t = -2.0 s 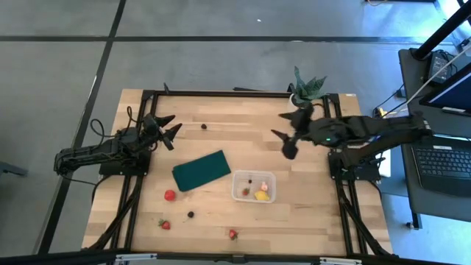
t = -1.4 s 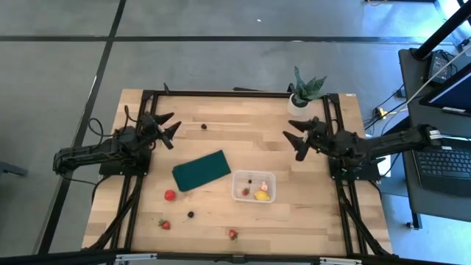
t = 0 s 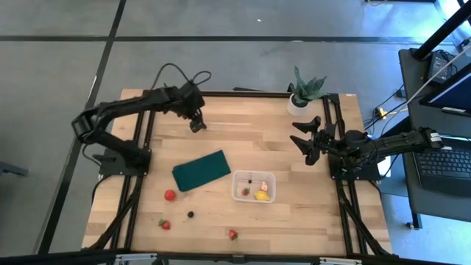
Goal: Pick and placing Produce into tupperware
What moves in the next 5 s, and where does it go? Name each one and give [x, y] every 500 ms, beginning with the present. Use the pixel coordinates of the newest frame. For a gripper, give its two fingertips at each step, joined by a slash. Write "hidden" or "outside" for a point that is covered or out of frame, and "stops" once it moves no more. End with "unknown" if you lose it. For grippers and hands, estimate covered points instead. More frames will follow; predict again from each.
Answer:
robot's left gripper: [198, 113]/[203, 121] [204, 118]/[205, 129] [205, 116]/[206, 126] [204, 123]/[205, 131] [204, 124]/[205, 130] [205, 126]/[206, 129] [218, 124]/[218, 128] [250, 141]/[248, 145] [250, 168]/[248, 172] [247, 182]/[246, 186] [247, 181]/[246, 188]

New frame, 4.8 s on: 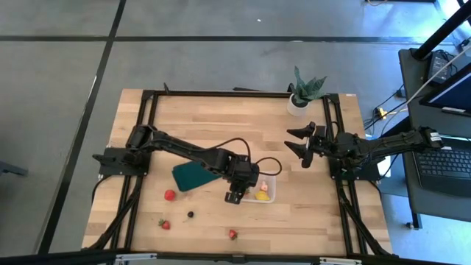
robot's left gripper: [247, 182]/[245, 188] [246, 180]/[244, 188] [228, 179]/[226, 188] [201, 173]/[202, 183] [191, 181]/[194, 198] [187, 198]/[191, 214] [184, 202]/[191, 215] [188, 206]/[195, 218] [187, 209]/[195, 220] [188, 208]/[196, 220] [191, 206]/[199, 217]

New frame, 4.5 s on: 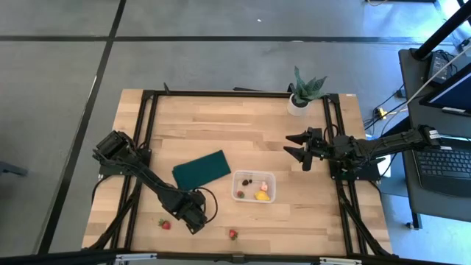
robot's left gripper: [188, 208]/[196, 220] [191, 206]/[199, 217] [189, 207]/[197, 218] [188, 209]/[194, 217] [187, 211]/[193, 219] [188, 212]/[192, 217] [196, 212]/[199, 216] [240, 192]/[241, 196] [245, 184]/[246, 188] [244, 186]/[246, 191] [249, 189]/[250, 194]

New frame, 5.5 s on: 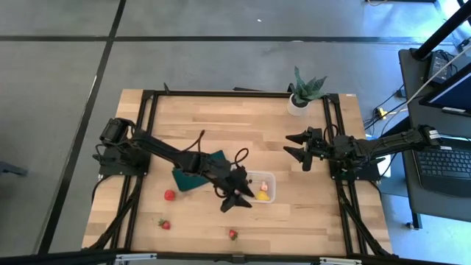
robot's left gripper: [254, 196]/[252, 206] [251, 208]/[246, 219] [250, 215]/[241, 229] [242, 216]/[235, 231] [238, 223]/[233, 238] [239, 225]/[234, 240] [239, 225]/[233, 239] [237, 227]/[231, 240] stops

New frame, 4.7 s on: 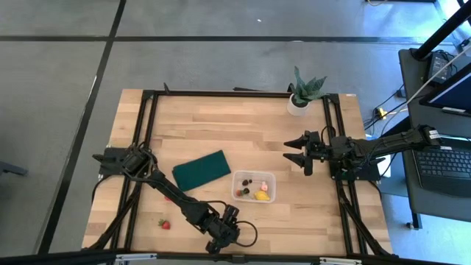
small strawberry: hidden hidden [250, 210] [256, 185] [254, 185] [261, 183] stops
robot's left gripper: [237, 229]/[232, 239] [239, 233]/[236, 239] [252, 206]/[251, 213] [254, 180]/[255, 188] [255, 180]/[256, 188] [252, 178]/[253, 193] [208, 175]/[209, 192] [164, 174]/[176, 185] [163, 188]/[175, 198] [164, 191]/[176, 200] [165, 192]/[177, 201]

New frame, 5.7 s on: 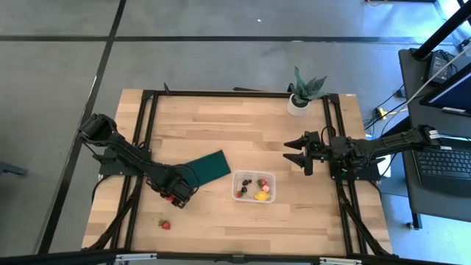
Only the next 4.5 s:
large strawberry: [170, 195] [170, 195] [174, 195] [221, 189] [248, 185] [260, 188] [262, 190] [257, 195] [247, 194] [247, 194]
robot's left gripper: [165, 193]/[176, 201] [167, 194]/[175, 199] [174, 195]/[181, 200] [227, 192]/[231, 199] [251, 180]/[254, 187] [261, 188]/[265, 195] [262, 185]/[267, 192] [262, 181]/[267, 191] [238, 166]/[243, 181] [190, 198]/[193, 214]

